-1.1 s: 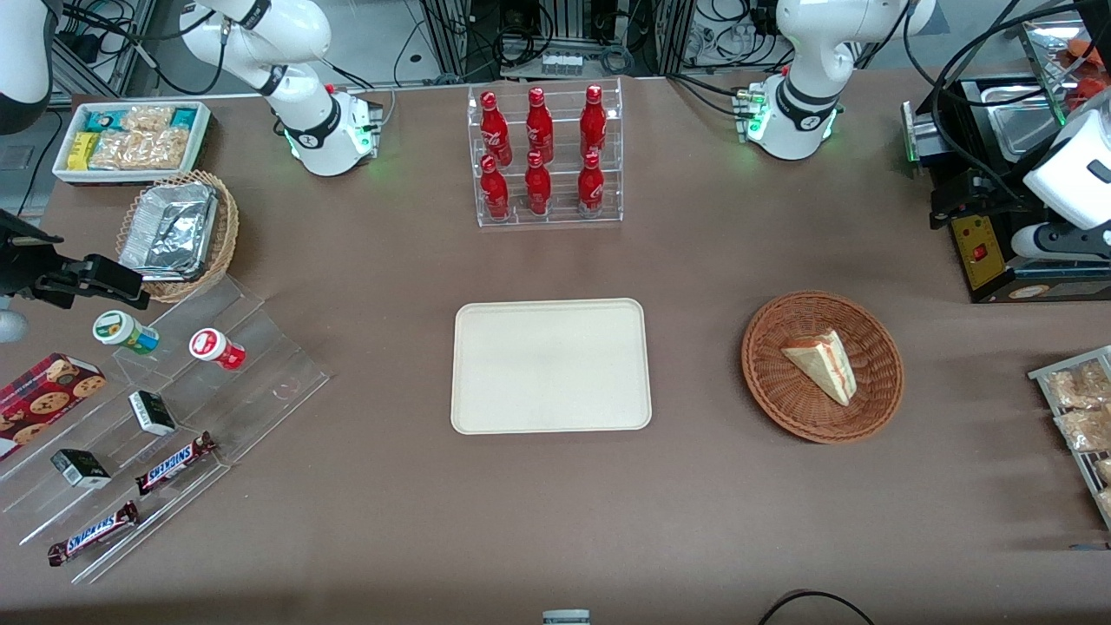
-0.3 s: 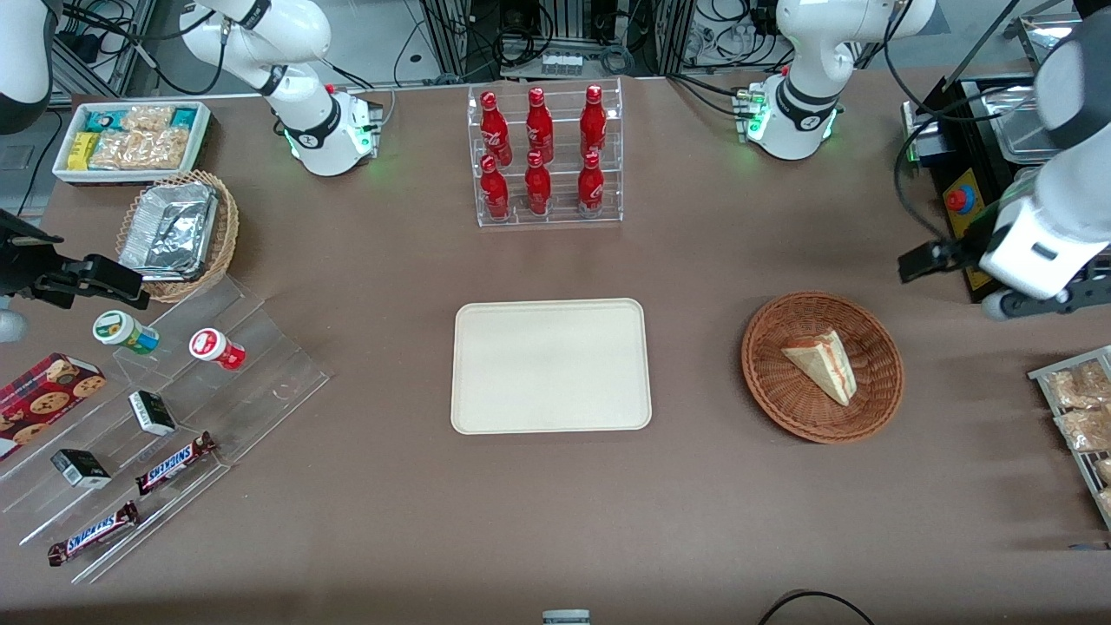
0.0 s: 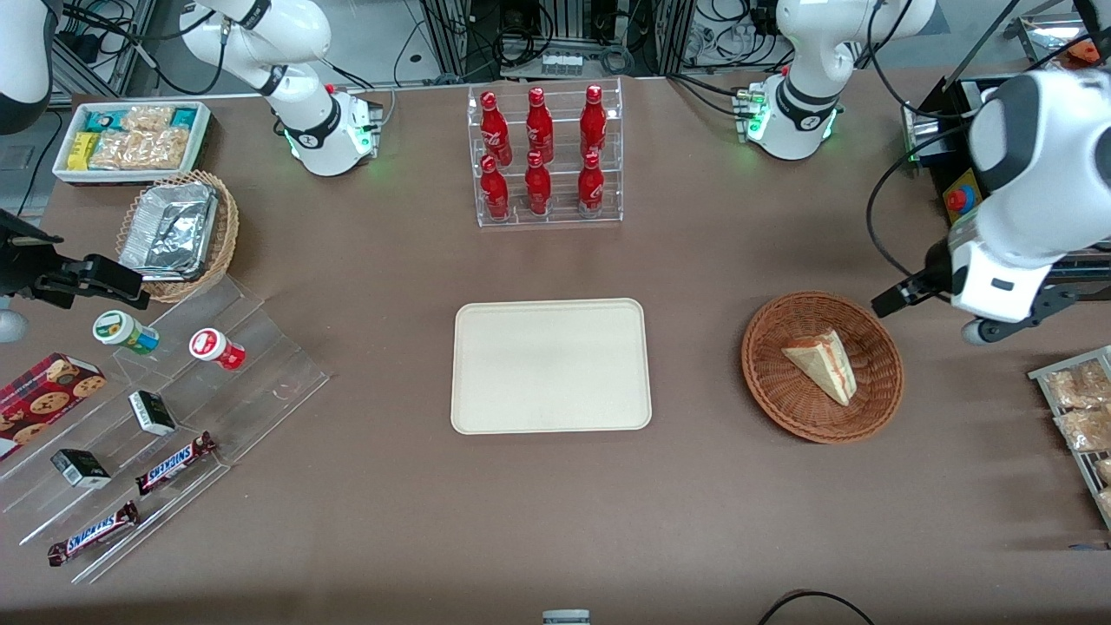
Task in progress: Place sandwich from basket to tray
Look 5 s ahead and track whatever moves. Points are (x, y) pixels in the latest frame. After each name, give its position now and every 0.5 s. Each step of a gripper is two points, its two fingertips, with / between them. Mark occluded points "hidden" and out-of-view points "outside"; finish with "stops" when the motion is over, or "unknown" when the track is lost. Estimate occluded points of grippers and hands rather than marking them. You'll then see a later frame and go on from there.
triangular sandwich: (825, 365) (825, 365) (825, 366) (825, 366) (825, 366) (823, 358) (750, 345) (663, 347) (578, 354) (554, 355) (549, 354)
gripper: (879, 311)/(930, 285) (844, 339)/(878, 306) (823, 357)/(854, 326) (813, 360)/(844, 331) (818, 357)/(828, 347) (821, 347)/(826, 342) (750, 315)/(757, 312) (638, 317)/(646, 315) (566, 329)/(573, 328) (543, 332)/(550, 331) (532, 339)/(564, 336)

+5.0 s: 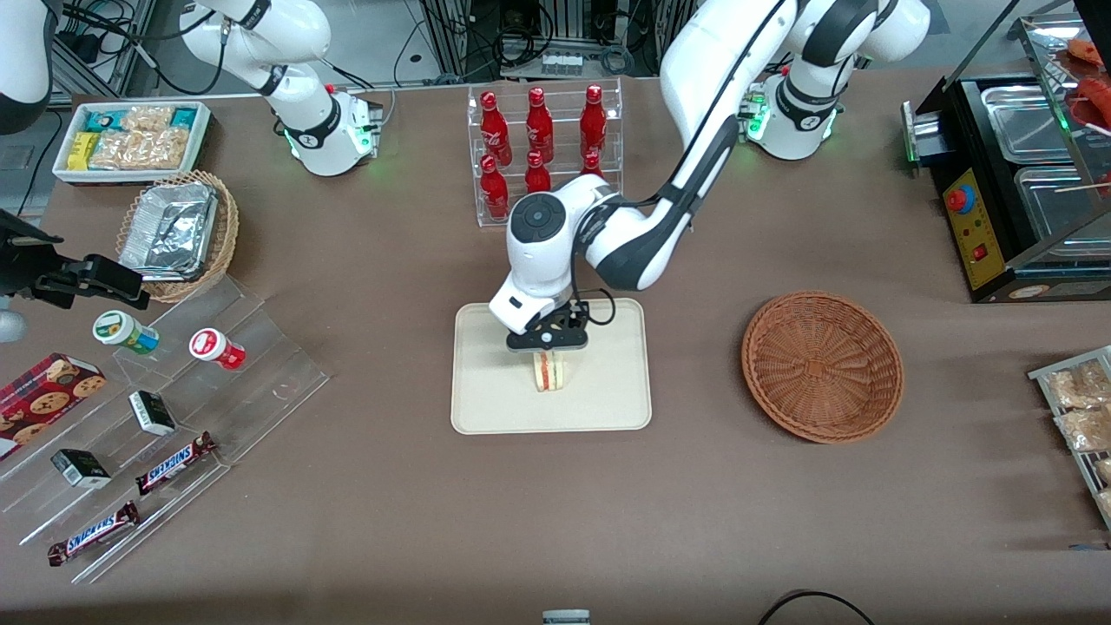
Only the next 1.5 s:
gripper: (532, 338)/(563, 336) (596, 331)/(651, 317) (739, 306)/(800, 282) (889, 249)/(959, 233)

